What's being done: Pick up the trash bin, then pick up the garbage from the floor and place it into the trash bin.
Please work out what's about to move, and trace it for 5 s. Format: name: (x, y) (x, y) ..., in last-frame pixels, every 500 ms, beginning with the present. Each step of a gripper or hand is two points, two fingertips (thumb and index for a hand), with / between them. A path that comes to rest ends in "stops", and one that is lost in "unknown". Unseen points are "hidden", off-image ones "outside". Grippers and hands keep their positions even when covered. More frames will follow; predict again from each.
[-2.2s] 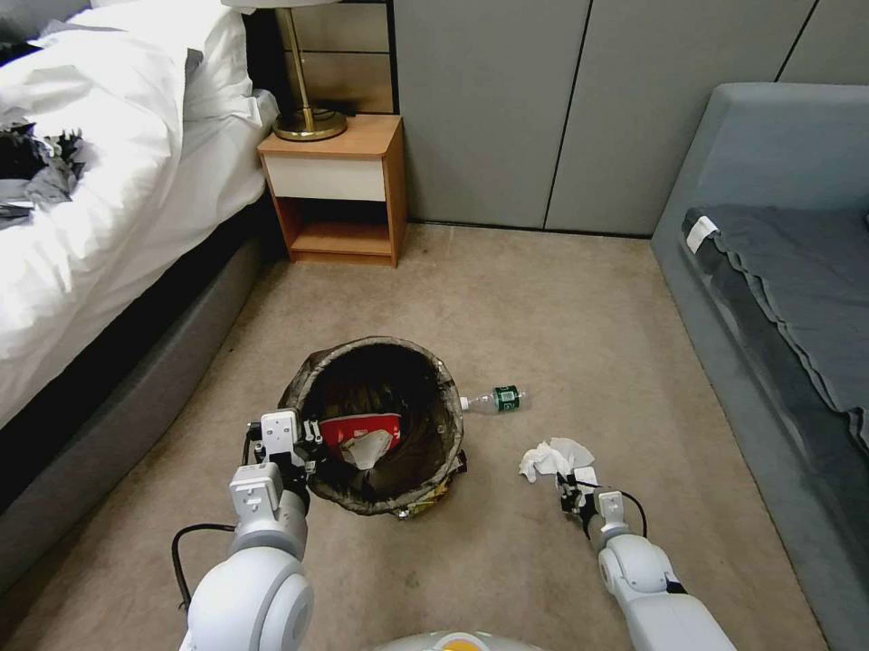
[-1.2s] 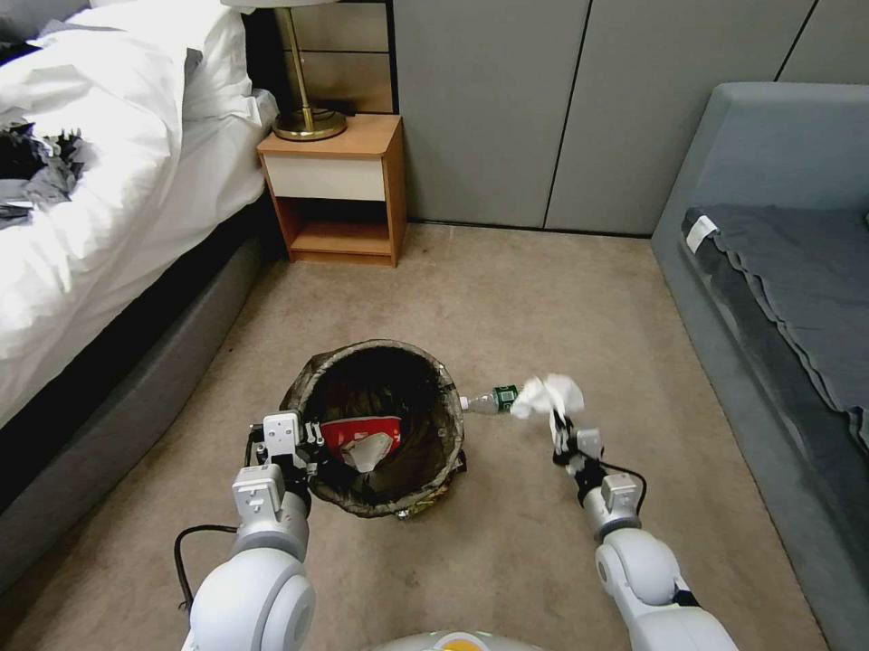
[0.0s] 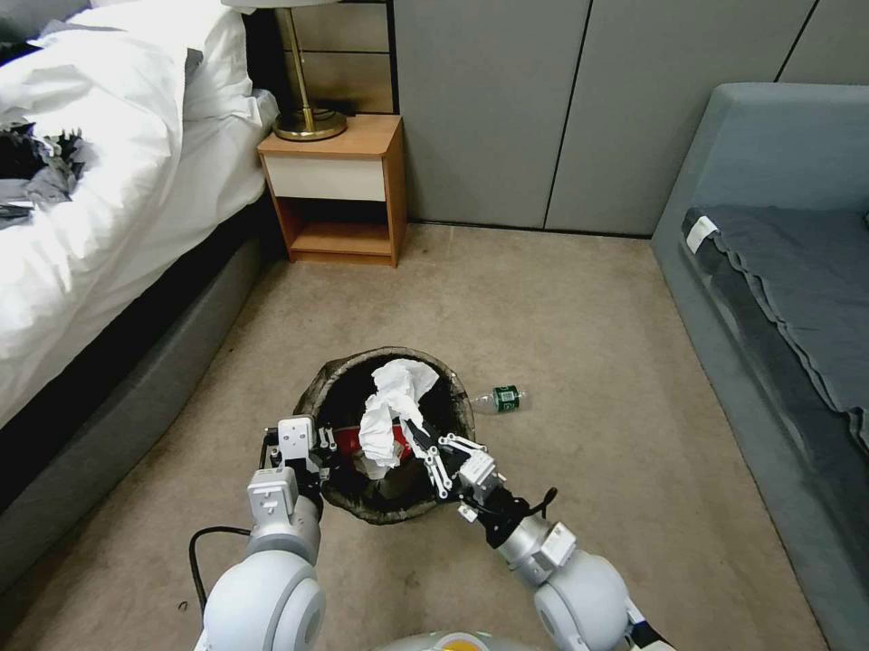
trash bin with dark liner: (386, 435) (387, 431) (388, 431) (379, 428) (369, 424) (360, 421) (356, 414) (352, 405) (346, 398) stops
crumpled white tissue: (394, 408) (387, 415) (398, 446) (387, 445) (376, 443) (366, 441) (365, 436) (361, 427) (357, 420) (355, 426) (354, 429)
robot's left gripper: (319, 408)/(321, 408) (319, 406)/(321, 406) (321, 405)/(323, 405) (319, 406)/(321, 406) (301, 404)/(303, 404) (290, 398)/(292, 398) (286, 394)/(288, 393) (278, 386)/(279, 386) (274, 383)/(276, 383) (275, 389)/(276, 388) (270, 392)/(271, 391)
robot's right gripper: (405, 418)/(405, 419) (411, 413)/(395, 427) (424, 409)/(385, 446) (441, 395)/(387, 446) (549, 323)/(468, 357) (597, 355)/(520, 372) (600, 354)/(527, 369) (585, 342)/(521, 351) (513, 390)/(466, 401) (450, 443)/(406, 455) (452, 461)/(409, 474)

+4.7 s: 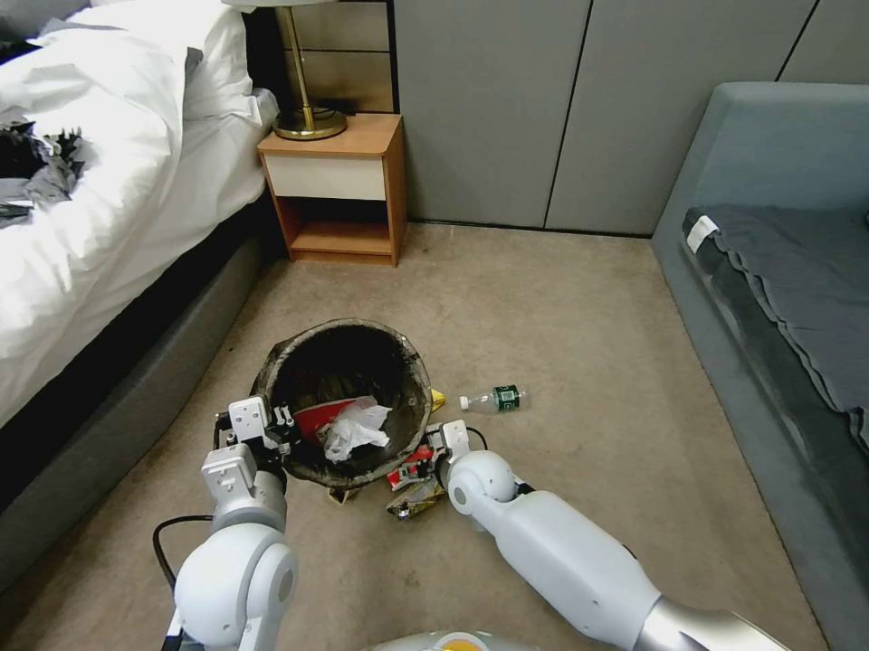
trash bin with dark liner: (344, 403) (344, 406) (343, 406) (344, 408) (344, 407) (345, 407) (346, 408) (346, 412) (354, 425) (361, 432) (364, 432)
crumpled white tissue: (354, 429) (353, 430) (354, 430) (354, 432) (355, 432) (356, 432) (357, 433) (356, 437) (364, 449) (369, 456) (372, 457)
brown and gold snack wrapper: (428, 487) (428, 487) (430, 497) (430, 499) (435, 499) (440, 497) (444, 494) (462, 473) (478, 363) (417, 372) (388, 411)
robot's left gripper: (273, 391)/(274, 390) (270, 392)/(272, 392) (270, 393)/(272, 392) (271, 394)/(273, 394) (273, 394)/(274, 393) (274, 394)/(275, 393) (275, 394)/(276, 393) (275, 397)/(276, 397) (285, 409)/(287, 409) (290, 412)/(291, 411) (295, 413)/(297, 412)
robot's right gripper: (446, 450)/(402, 463) (453, 464)/(410, 477) (455, 476)/(412, 489) (456, 481)/(422, 492) (455, 479)/(428, 487) (450, 476)/(442, 479) (446, 473)/(446, 473) (469, 439)/(469, 439) (484, 313)/(484, 313) (408, 336)/(408, 336) (374, 369)/(374, 369)

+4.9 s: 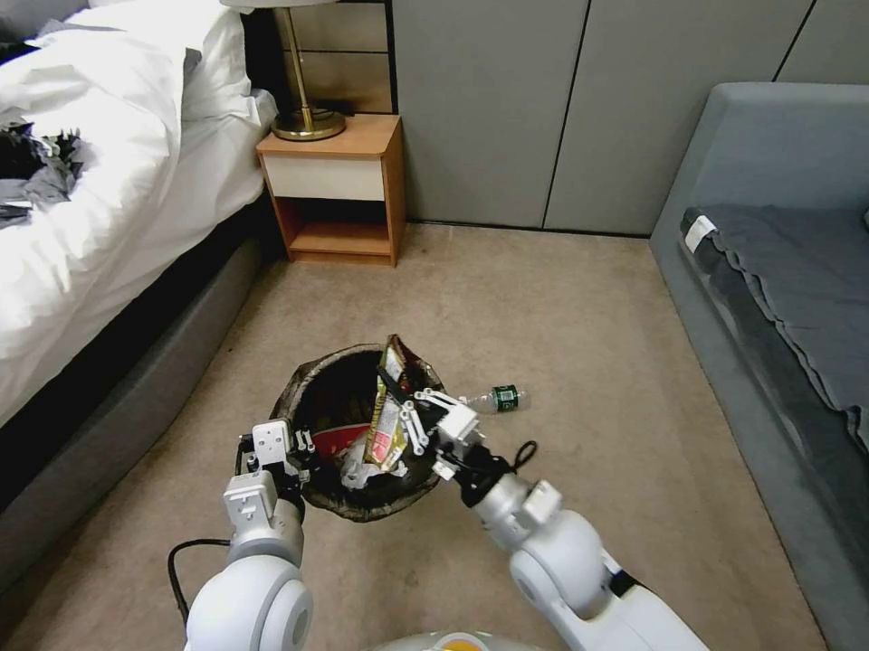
trash bin with dark liner: (364, 433) (365, 430) (365, 429) (358, 429) (350, 430) (345, 423) stops
crumpled white tissue: (372, 458) (374, 453) (373, 449) (367, 450) (360, 451) (354, 446) stops
brown and gold snack wrapper: (390, 406) (379, 435) (370, 461) (369, 471) stops
clear plastic bottle with green label: (494, 400) (494, 400) (494, 400) (494, 400) (494, 400) (494, 400) (494, 400) (494, 400) (497, 422) (499, 444) (500, 444)
flattened red paper cup: hidden hidden hidden hidden (418, 458) (418, 458) (418, 458) (418, 458) (415, 487) (412, 515) (413, 514)
yellow snack wrapper: hidden hidden hidden hidden (417, 414) (417, 414) (417, 414) (417, 414) (416, 437) (414, 461) (414, 460)
robot's left gripper: (295, 413)/(296, 412) (295, 410)/(297, 410) (296, 408)/(298, 408) (295, 413)/(297, 412) (281, 413)/(283, 412) (274, 407)/(276, 406) stops
robot's right gripper: (380, 370)/(380, 370) (358, 393)/(350, 400) (366, 407)/(331, 445) (400, 348)/(335, 410) (553, 293)/(470, 321) (616, 368)/(539, 375) (610, 385)/(538, 391) (611, 375)/(538, 379) (601, 376)/(529, 382) (595, 373)/(521, 382) (594, 355)/(518, 370)

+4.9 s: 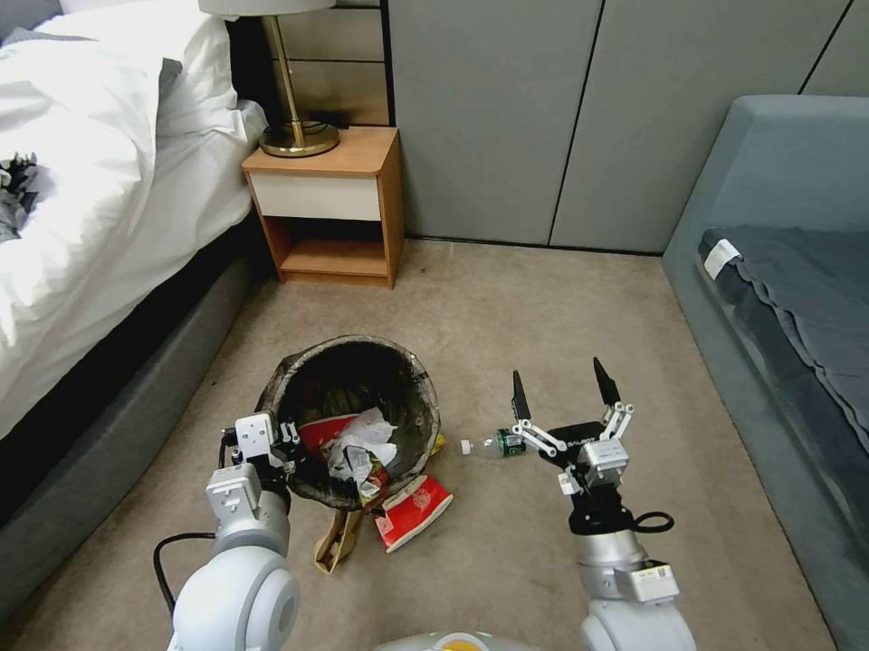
trash bin with dark liner: (350, 422) (348, 422) (345, 424) (345, 429) (345, 433) (345, 433) (345, 434) (346, 434) (346, 435) (348, 437) (358, 440)
crumpled white tissue: (360, 444) (359, 444) (354, 447) (354, 452) (353, 457) (353, 457) (353, 458) (354, 457) (354, 457) (355, 460) (365, 463)
brown and gold snack wrapper: (368, 476) (367, 477) (364, 479) (364, 483) (363, 487) (363, 488) (363, 489) (364, 488) (364, 489) (366, 493) (376, 495)
clear plastic bottle with green label: (500, 444) (500, 444) (500, 444) (500, 444) (500, 444) (500, 444) (499, 445) (496, 451) (492, 438) (474, 379) (429, 344)
robot's left gripper: (279, 405)/(281, 405) (278, 405)/(280, 404) (275, 408)/(276, 408) (276, 414)/(278, 413) (276, 417)/(277, 417) (276, 418)/(278, 417) (276, 419)/(277, 418) (276, 419)/(278, 418) (276, 418)/(278, 417) (279, 422)/(280, 422) (292, 426)/(293, 426)
robot's right gripper: (593, 362)/(517, 375) (574, 321)/(513, 355) (523, 339)/(502, 388) (483, 374)/(478, 422) (476, 407)/(474, 454) (490, 414)/(484, 459) (497, 413)/(487, 455) (491, 439)/(484, 463) (489, 447)/(486, 456) (473, 369)/(466, 376) (402, 343)/(390, 354)

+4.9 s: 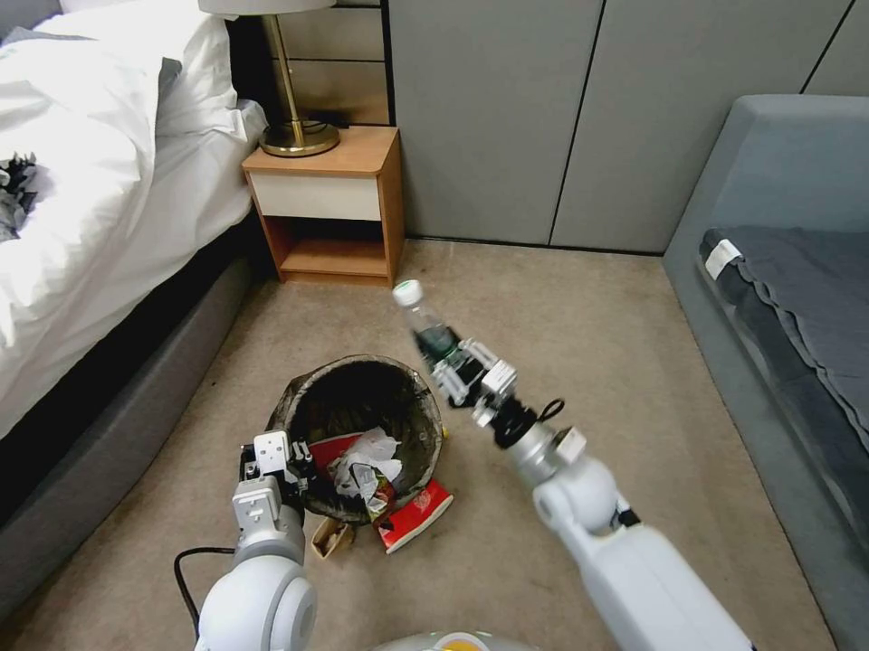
brown and gold snack wrapper: (376, 495) (378, 497) (379, 499) (379, 499) (375, 495) (368, 491) (359, 486) stops
clear plastic bottle with green label: (434, 338) (409, 369) (384, 400) (365, 421) (355, 425) (349, 427) (343, 426) (340, 423) stops
flattened red paper cup: (413, 514) (413, 514) (413, 514) (413, 514) (413, 514) (413, 514) (413, 514) (415, 514) (420, 513) (425, 512) (452, 512)
yellow snack wrapper: (414, 456) hidden hidden hidden hidden hidden (414, 452) (416, 451) (422, 451) (428, 450) (455, 452)
robot's left gripper: (290, 426)/(291, 426) (297, 430)/(298, 430) (299, 429)/(300, 429) (297, 426)/(298, 426) (297, 426)/(298, 426) (289, 431)/(290, 430) (274, 422)/(275, 421) stops
robot's right gripper: (432, 321)/(420, 331) (353, 390)/(341, 404) (358, 403)/(348, 416) (371, 399)/(344, 432) (382, 390)/(335, 449) (451, 307)/(377, 360) (555, 340)/(479, 364) (555, 381)/(483, 404) (559, 375)/(486, 398) stops

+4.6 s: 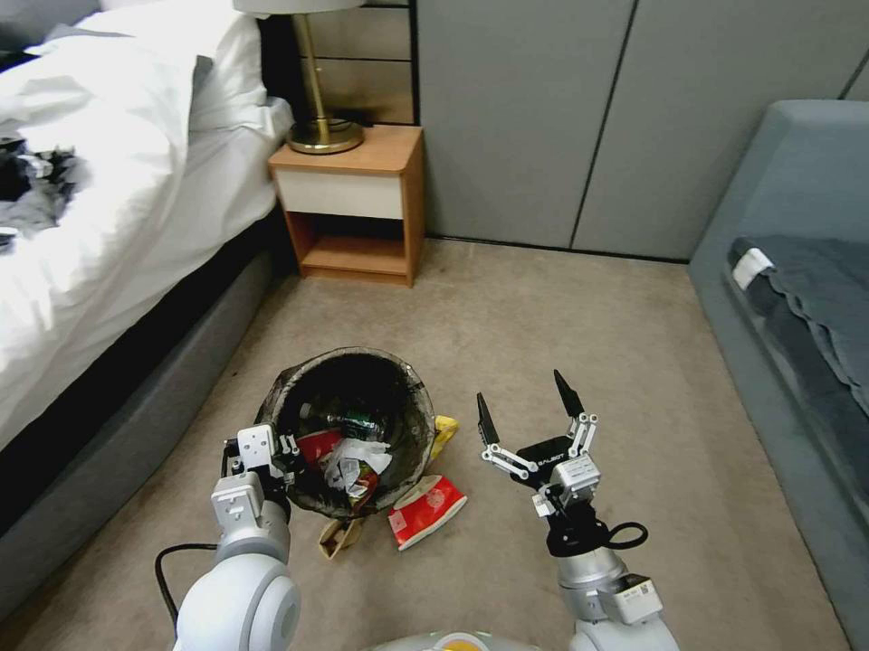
flattened red paper cup: (426, 511) (458, 512) (489, 513) (496, 513) (496, 513) (496, 513) (496, 513) (493, 508) (491, 502) (488, 496) (488, 495)
yellow snack wrapper: (429, 450) (461, 453) (493, 455) (500, 456) (500, 456) (500, 456) (500, 456) (500, 452) (501, 448) stops
human hand on the left: outside outside (27, 47)/(23, 60) (11, 61)/(5, 69) (35, 48)/(29, 59) (47, 45)/(38, 54) (45, 36)/(53, 44) (51, 31)/(62, 41) (61, 28)/(68, 40) stops
human hand on the right: outside outside (95, 12)/(106, 18) (56, 39)/(71, 42) (47, 46)/(60, 47) (54, 44)/(68, 43) outside outside outside (96, 18)/(106, 24) (94, 19)/(103, 26)
robot's right gripper: (554, 375)/(481, 398) (551, 374)/(478, 398) (548, 368)/(475, 393) (549, 359)/(477, 383) (559, 355)/(500, 374) (565, 434)/(524, 462) (542, 467)/(512, 502) (514, 470)/(485, 501) (509, 472)/(486, 497) (498, 477)/(491, 484) (495, 481)/(495, 481)

